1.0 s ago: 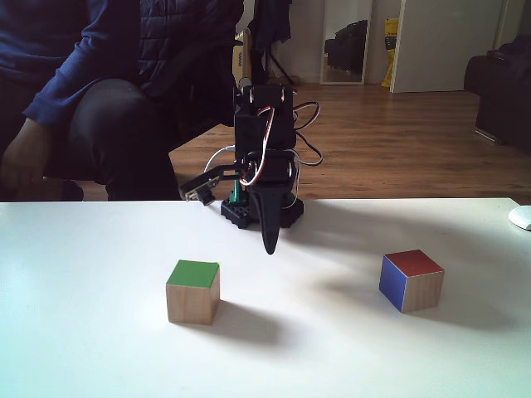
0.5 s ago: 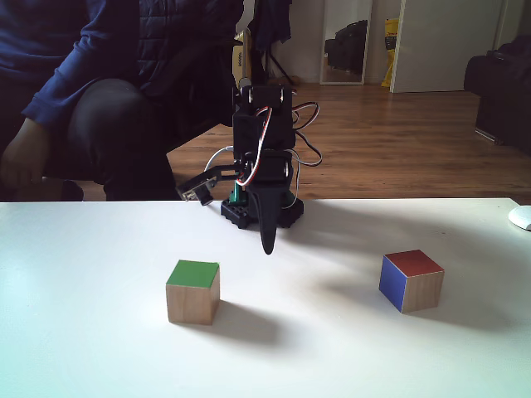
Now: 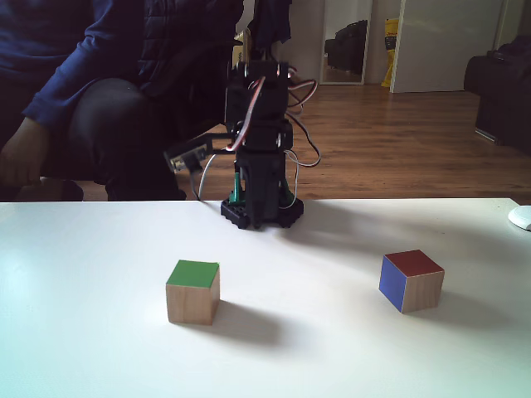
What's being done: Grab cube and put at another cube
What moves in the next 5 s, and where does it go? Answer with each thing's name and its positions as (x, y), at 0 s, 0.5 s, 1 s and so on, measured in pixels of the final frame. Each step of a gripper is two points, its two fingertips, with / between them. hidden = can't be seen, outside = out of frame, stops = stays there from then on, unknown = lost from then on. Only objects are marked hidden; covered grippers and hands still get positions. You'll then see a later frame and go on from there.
wooden cube with green top: (193, 292) (193, 292) (193, 292) (193, 292) (193, 292) (196, 287) (266, 222) (326, 222) (386, 222) (417, 227) (419, 229)
gripper: (256, 233)/(256, 231) (238, 227)/(241, 234) (208, 230)/(204, 251) (196, 263)/(184, 299) (205, 287)/(194, 329) (205, 292)/(197, 317) (265, 239)/(270, 248) (334, 222)/(350, 235) (380, 220)/(403, 235) (415, 226)/(441, 241) (413, 226)/(439, 243)

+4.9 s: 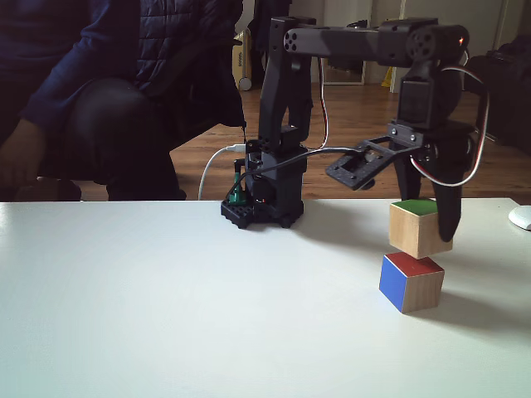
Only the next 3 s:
wooden cube with green top: (421, 227) (413, 235) (413, 239) stops
gripper: (416, 224)/(442, 240) (409, 232)/(433, 249) (408, 237)/(432, 256) (408, 235)/(441, 263) (419, 189)/(465, 213) (303, 140)/(313, 106) (253, 245)/(253, 243)

